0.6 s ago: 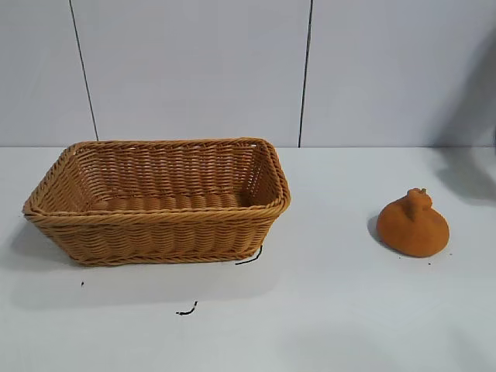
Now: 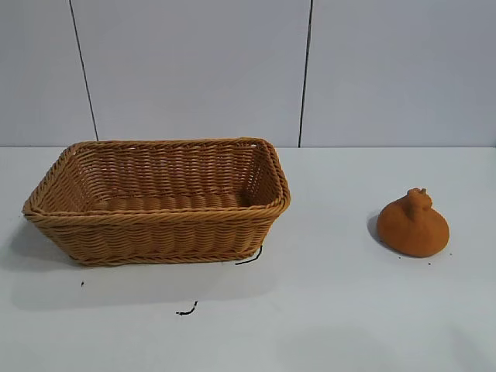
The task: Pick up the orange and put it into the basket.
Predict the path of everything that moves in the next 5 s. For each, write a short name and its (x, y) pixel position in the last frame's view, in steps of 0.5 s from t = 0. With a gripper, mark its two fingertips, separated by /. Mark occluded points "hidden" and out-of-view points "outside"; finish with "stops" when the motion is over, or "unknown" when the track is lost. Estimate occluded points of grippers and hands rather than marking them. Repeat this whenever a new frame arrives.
orange with knobby top: (413, 225) (413, 225) (413, 225) (413, 225) (413, 225) (416, 205) (412, 130) (341, 80) (202, 138) (175, 194) (177, 205)
black robot gripper: outside outside outside (412, 174)/(491, 175) (393, 215)/(464, 217) (399, 211)/(446, 210) (406, 137)/(425, 131) (335, 88)/(353, 82) (197, 146)/(211, 140) (134, 178)/(190, 164) (203, 126)/(267, 114)

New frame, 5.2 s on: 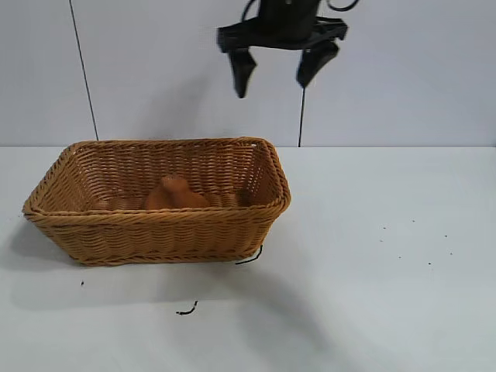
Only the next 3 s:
black robot gripper: (241, 98)/(303, 88) (371, 88)/(436, 86) (416, 146)/(487, 144) outside outside outside outside

